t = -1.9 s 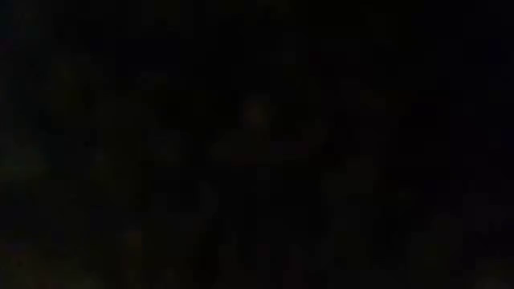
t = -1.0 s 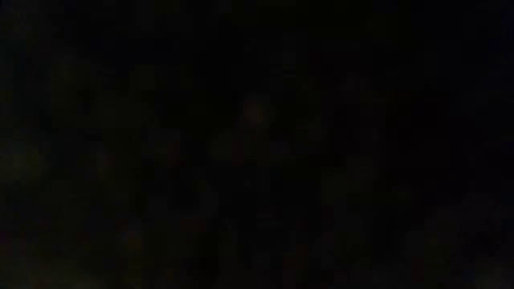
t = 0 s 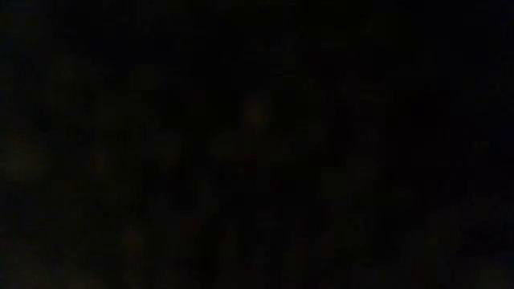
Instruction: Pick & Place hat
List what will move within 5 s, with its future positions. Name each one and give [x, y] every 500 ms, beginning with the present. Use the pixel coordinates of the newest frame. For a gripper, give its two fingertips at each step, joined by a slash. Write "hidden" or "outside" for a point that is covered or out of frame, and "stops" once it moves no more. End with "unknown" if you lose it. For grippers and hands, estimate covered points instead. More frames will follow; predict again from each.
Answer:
robot's right gripper: [428, 7]/[425, 11] outside/[410, 6] [388, 30]/[394, 56] [411, 95]/[431, 109] [407, 119]/[429, 128] [391, 139]/[411, 143] [399, 143]/[400, 143] [396, 88]/[397, 88] [353, 8]/[353, 9] [331, 5]/[331, 5] [316, 44]/[316, 44]

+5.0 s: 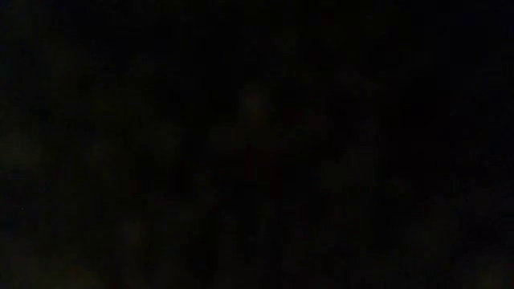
robot's right gripper: [316, 44]/[316, 44] [316, 75]/[316, 75] [315, 105]/[315, 105] [317, 140]/[316, 140] [320, 140]/[319, 138] [320, 100]/[320, 97] [331, 65]/[332, 67] [353, 68]/[350, 76] [382, 71]/[374, 79] [438, 31]/[424, 52] outside

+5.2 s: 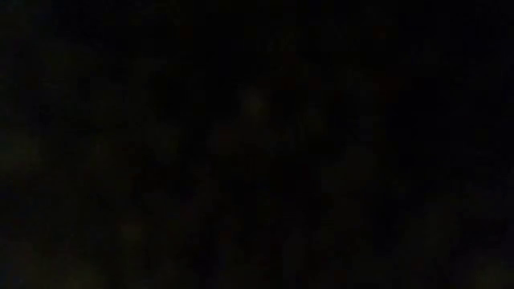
robot's left gripper: [118, 67]/[113, 61] [118, 67]/[112, 61] [118, 67]/[112, 61] [118, 67]/[113, 61] [118, 67]/[113, 61] [118, 67]/[113, 61] [118, 66]/[113, 60] [115, 27]/[109, 15] [119, 37]/[116, 26] [121, 38]/[118, 28] [125, 44]/[123, 33]
robot's right gripper: outside outside outside outside outside outside outside outside outside outside [219, 18]/[219, 18]

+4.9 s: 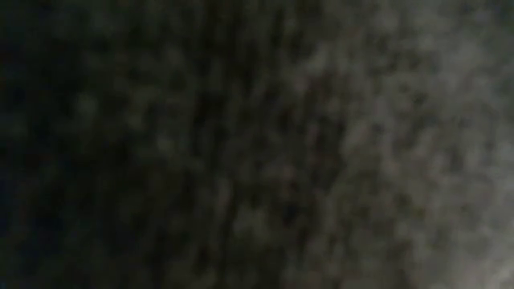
robot's left gripper: [123, 46]/[122, 36] [128, 42]/[126, 29] [128, 41]/[126, 28] [125, 33]/[124, 20] [124, 25]/[124, 23] [121, 14]/[121, 14] outside outside outside outside outside
robot's right gripper: [224, 12]/[224, 12] [208, 19]/[208, 19] [204, 7]/[205, 7] [201, 8]/[201, 8] [199, 8]/[199, 8] [195, 4]/[200, 6] outside outside outside outside outside

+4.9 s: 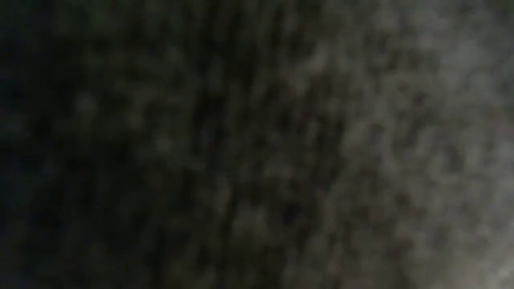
robot's left gripper: outside outside [127, 20]/[128, 12] [125, 24]/[127, 19] [121, 18]/[124, 13] [121, 18]/[124, 13] [121, 18]/[124, 13] [121, 18]/[124, 13] [121, 19]/[124, 13] [121, 20]/[124, 13] [122, 24]/[125, 17]
robot's right gripper: outside outside outside [252, 4]/[252, 5] [237, 15]/[237, 16] [224, 59]/[225, 60] [224, 76]/[228, 82] [227, 44]/[247, 71] outside outside [355, 54]/[353, 77]

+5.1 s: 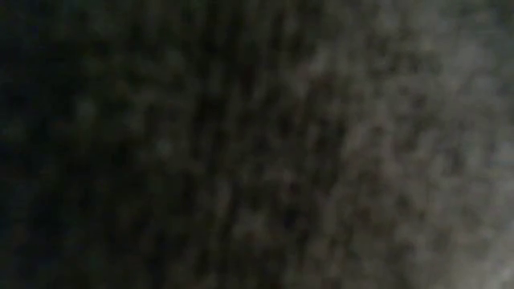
gray-green cap: [257, 144] [257, 144] [257, 144] [257, 144] [243, 155] [234, 145] [259, 48] hidden hidden [191, 63] [191, 90]
robot's right gripper: [362, 72]/[358, 92] [378, 120]/[369, 144] [390, 139]/[378, 166] [383, 132]/[371, 164] [381, 166]/[372, 185] [394, 152]/[393, 152] [399, 1]/[399, 1] outside outside [231, 40]/[231, 40] [228, 71]/[228, 71]

